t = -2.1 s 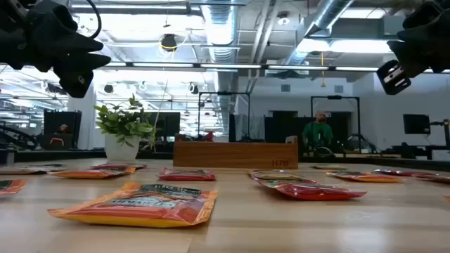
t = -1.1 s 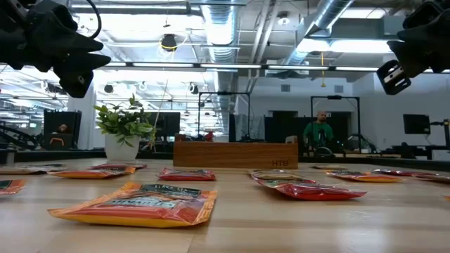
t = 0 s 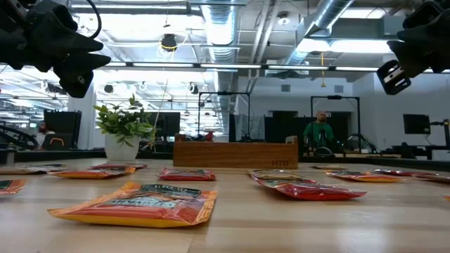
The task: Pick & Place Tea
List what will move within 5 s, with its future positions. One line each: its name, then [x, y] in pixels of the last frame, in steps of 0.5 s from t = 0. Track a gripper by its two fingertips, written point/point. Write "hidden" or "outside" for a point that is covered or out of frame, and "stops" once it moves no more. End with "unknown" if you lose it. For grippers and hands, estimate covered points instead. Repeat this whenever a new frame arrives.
robot's right gripper: [397, 40]/[389, 46] [397, 40]/[389, 46] [390, 43]/[383, 49] [390, 43]/[383, 49] [380, 21]/[373, 27] [358, 32]/[355, 37] [347, 12]/[344, 17] outside outside/[310, 5] outside/[310, 5] [325, 41]/[325, 45]

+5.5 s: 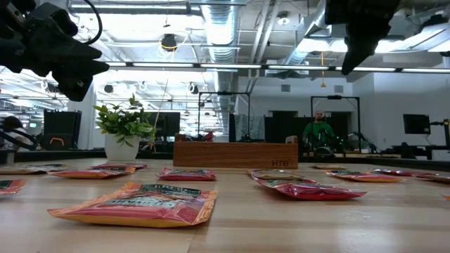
tan tea packet: [328, 167] [328, 167] [328, 167] [328, 167] [328, 167] [328, 167] [328, 167] [328, 167] [328, 166] [328, 163] [330, 158]
robot's right gripper: [344, 74]/[344, 76] [345, 87]/[345, 89] [347, 88]/[347, 91] [346, 89]/[346, 92] [342, 94]/[345, 96] [343, 121]/[346, 122] [323, 125]/[328, 127] [328, 159]/[332, 157] [325, 162]/[330, 161] [328, 170]/[331, 168] [332, 170]/[332, 170]

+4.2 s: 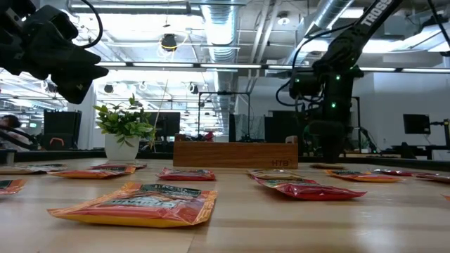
tan tea packet: [328, 166] [329, 161] [330, 156] [332, 152] [300, 111] [274, 107] [269, 118] [272, 127] [273, 133] [273, 137] [272, 139]
robot's right gripper: [327, 170]/[331, 168] [329, 171]/[332, 169] [334, 169]/[334, 169] [331, 142]/[331, 142] [303, 100]/[303, 100] [273, 86]/[273, 86] [271, 107]/[271, 107] [276, 117]/[276, 117] [274, 120]/[274, 120] [275, 124]/[275, 124] [274, 127]/[274, 127]

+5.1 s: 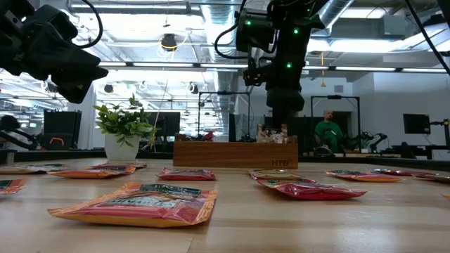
tan tea packet: [271, 140] [271, 144] [271, 149] stops
tan tea packet: [440, 179] [440, 179] [440, 179] [440, 179] [440, 179] [440, 179] [443, 179] [447, 178] [411, 157] [350, 125] [288, 93]
robot's right gripper: [274, 127]/[274, 127] [272, 128]/[271, 126] [285, 113]/[284, 110] [388, 107]/[383, 107] [437, 136]/[428, 136] [441, 170]/[428, 165] outside/[442, 182] outside [421, 129]/[421, 129] [308, 73]/[308, 73] [279, 64]/[279, 64]

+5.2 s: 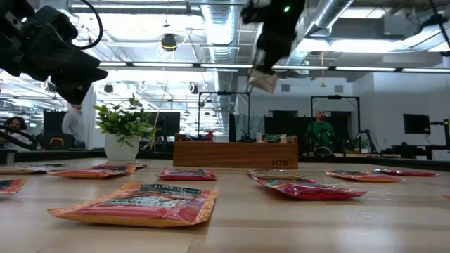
tan tea packet: [263, 80] [267, 105] [270, 119] [273, 129] [274, 133] [274, 135] [274, 136] [273, 139] [271, 147] stops
robot's right gripper: [267, 70]/[267, 70] [269, 94]/[269, 94] [270, 108]/[270, 108] [277, 116]/[277, 116] [274, 117]/[274, 117] [275, 119]/[275, 119] [275, 123]/[275, 123] [275, 123]/[275, 123] [273, 125]/[273, 122] [282, 102]/[281, 99] [290, 40]/[290, 41]

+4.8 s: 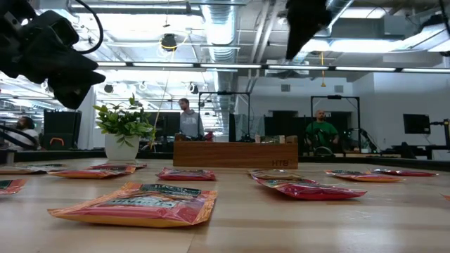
tan tea packet: [275, 175] [275, 175] [275, 175] [275, 175] [275, 175] [275, 175] [275, 175] [275, 173] [274, 171] [273, 161] [272, 138]
robot's right gripper: [289, 60]/[288, 59] [274, 51]/[273, 52] [278, 109]/[275, 110] [269, 136]/[267, 136] [272, 150]/[270, 149] [277, 168]/[276, 166] [272, 167]/[271, 166] [274, 177]/[272, 175] [275, 185]/[274, 184] [269, 167]/[269, 167] [270, 104]/[270, 104]

